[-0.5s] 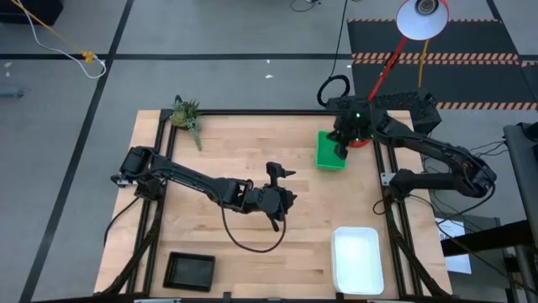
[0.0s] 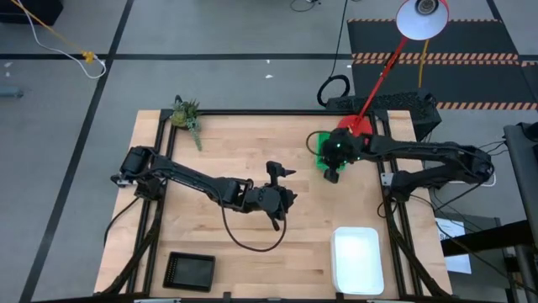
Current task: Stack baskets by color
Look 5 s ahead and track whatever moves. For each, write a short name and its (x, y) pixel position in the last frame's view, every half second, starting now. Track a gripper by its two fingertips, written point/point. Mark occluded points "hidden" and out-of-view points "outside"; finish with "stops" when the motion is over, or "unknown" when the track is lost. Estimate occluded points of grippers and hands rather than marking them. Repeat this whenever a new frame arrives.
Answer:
robot's left gripper: (295, 171)/(296, 193) (294, 174)/(296, 197) (291, 170)/(295, 192) (271, 175)/(273, 182) (249, 179)/(249, 180) (232, 177)/(232, 177) (223, 179)/(223, 179) (222, 179)/(222, 179) (219, 178)/(219, 178) (214, 179)/(214, 179) (210, 180)/(210, 180)
robot's right gripper: (319, 159)/(319, 159) (323, 163)/(323, 163) (322, 157)/(322, 157) (321, 178)/(321, 178) (327, 189)/(327, 189) (329, 185)/(329, 185) (332, 184)/(332, 184) (338, 180)/(338, 180) stops

